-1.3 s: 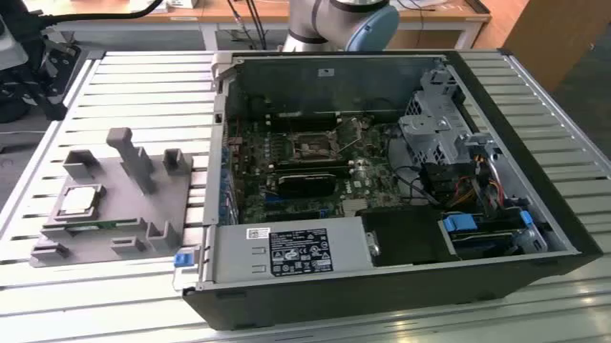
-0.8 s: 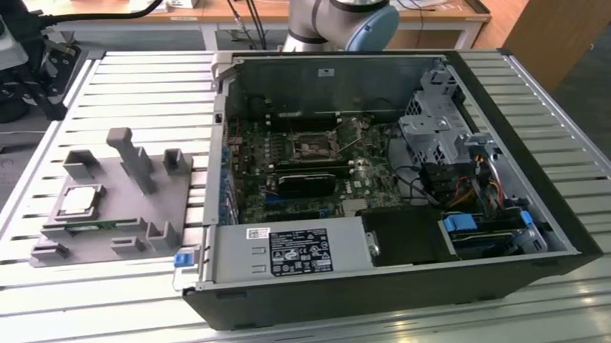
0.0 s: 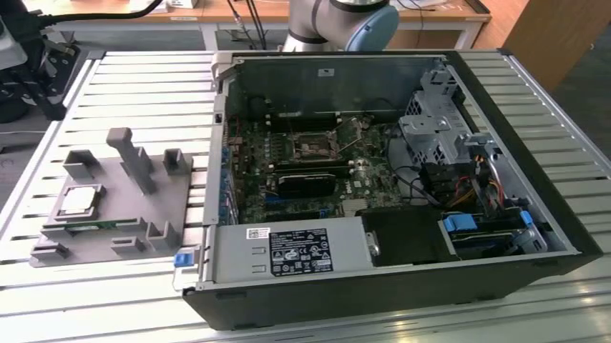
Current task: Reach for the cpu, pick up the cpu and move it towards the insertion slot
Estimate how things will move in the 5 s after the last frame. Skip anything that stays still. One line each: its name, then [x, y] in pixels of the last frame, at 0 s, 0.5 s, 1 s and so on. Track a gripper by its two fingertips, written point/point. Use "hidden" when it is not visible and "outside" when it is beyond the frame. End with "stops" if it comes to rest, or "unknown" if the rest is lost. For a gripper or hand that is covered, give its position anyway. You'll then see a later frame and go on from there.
gripper: [62, 112]/[62, 112] [57, 112]/[57, 112] [54, 112]/[53, 112] [54, 113]/[53, 113] [54, 114]/[54, 114] [55, 115]/[55, 115] [56, 117]/[55, 117] [57, 119]/[57, 119] [58, 121]/[58, 121] [58, 124]/[58, 124] [58, 128]/[57, 128]

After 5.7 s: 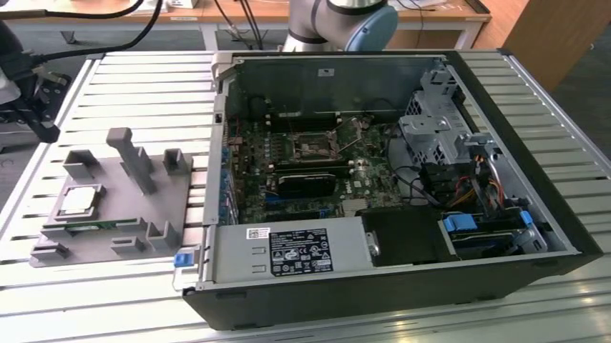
gripper: [56, 135]/[56, 135] [54, 138]/[54, 138] [53, 141]/[52, 141] [52, 144]/[51, 144] [51, 147]/[50, 147] [50, 150]/[49, 150] [50, 152]/[49, 152] [50, 154]/[49, 154] [50, 155]/[49, 155] stops

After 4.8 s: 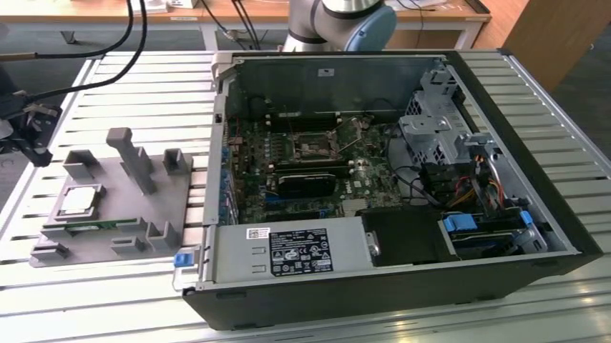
gripper: [48, 159]/[48, 159] [48, 161]/[48, 161] [56, 164]/[44, 165] [63, 165]/[37, 167] [71, 167]/[32, 169] [75, 170]/[35, 173] [78, 174]/[39, 177] [80, 177]/[42, 180] stops

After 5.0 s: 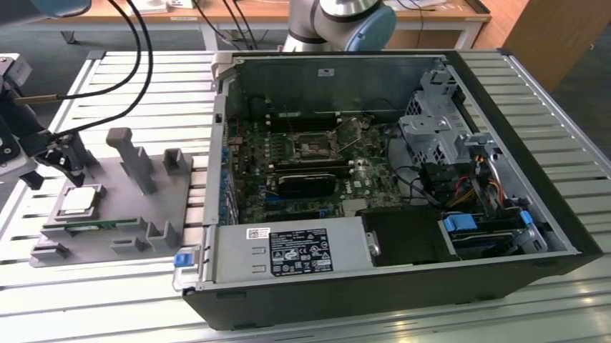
gripper: [82, 179]/[44, 182] [84, 181]/[46, 184] [86, 186]/[48, 189] [89, 189]/[52, 192] [91, 191]/[55, 194] [94, 191]/[53, 195] [95, 192]/[54, 195] [95, 193]/[54, 196] [96, 194]/[55, 197] stops

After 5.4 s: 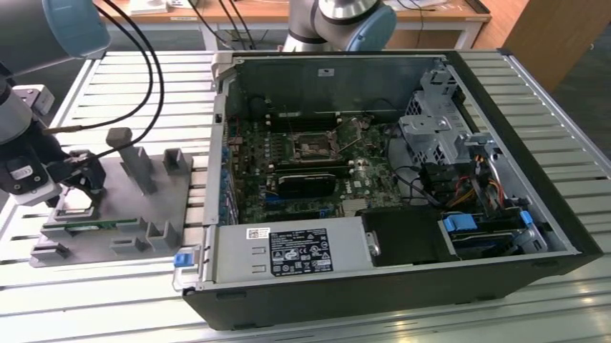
silver square CPU: [79, 199] [79, 199] [79, 199] [79, 199] [79, 199] [77, 197] [75, 195] [74, 194] [72, 192] stops
gripper: [100, 197]/[60, 200] [101, 197]/[62, 201] [101, 197]/[65, 200] [99, 198]/[68, 201] [98, 198]/[70, 201] [96, 196]/[68, 199] [96, 196]/[67, 198] [95, 194]/[65, 197] [93, 192]/[63, 195] stops

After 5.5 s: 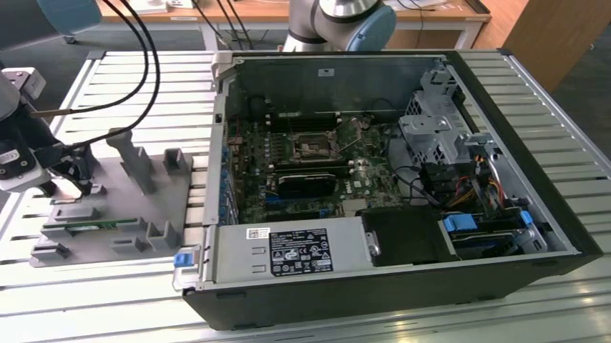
silver square CPU: [67, 188] [65, 187] [63, 185] [61, 183] [60, 181] [59, 180] [58, 178] [57, 176] [55, 175] stops
gripper: [89, 188]/[59, 190] [88, 186]/[58, 189] [86, 185]/[56, 187] [85, 183]/[54, 185] [84, 181]/[53, 184] [82, 180]/[51, 182] [81, 178]/[49, 180] [80, 177]/[49, 180] [80, 177]/[48, 179] stops

